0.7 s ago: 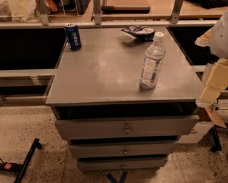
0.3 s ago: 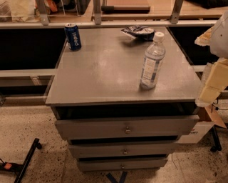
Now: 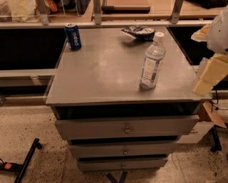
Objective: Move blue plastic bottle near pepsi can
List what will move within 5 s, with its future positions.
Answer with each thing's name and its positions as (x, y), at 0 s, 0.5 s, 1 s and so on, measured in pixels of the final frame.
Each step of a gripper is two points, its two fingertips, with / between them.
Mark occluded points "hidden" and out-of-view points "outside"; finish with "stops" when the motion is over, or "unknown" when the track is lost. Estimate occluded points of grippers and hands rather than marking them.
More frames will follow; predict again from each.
clear plastic bottle with white cap: (152, 62) (152, 62) (152, 62) (152, 62) (152, 62) (152, 62) (153, 62) (153, 62) (154, 61) (147, 58) (135, 48)
robot gripper with yellow fingers: (197, 94)/(192, 38) (179, 80)/(182, 29) (163, 73)/(170, 26) (150, 69)/(158, 26) (144, 69)/(152, 32) (146, 71)/(153, 36) (147, 70)/(153, 40) (148, 68)/(153, 45) (149, 66)/(153, 50) (143, 63)/(147, 46) (131, 53)/(135, 37)

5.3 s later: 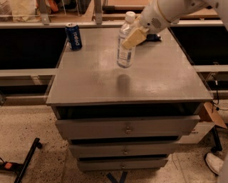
clear plastic bottle with white cap: (127, 41) (112, 38) (102, 36) (93, 36) (88, 35) (86, 33) (86, 31) (87, 32) (86, 33) stops
robot gripper with yellow fingers: (123, 46)/(127, 31) (108, 43)/(113, 29) (96, 42)/(102, 28) (87, 41)/(93, 27) (81, 38)/(87, 25) (80, 36)/(86, 24) (79, 35)/(86, 23) (79, 35)/(86, 24) (79, 36)/(86, 25) (76, 39)/(86, 22) (72, 42)/(87, 20)

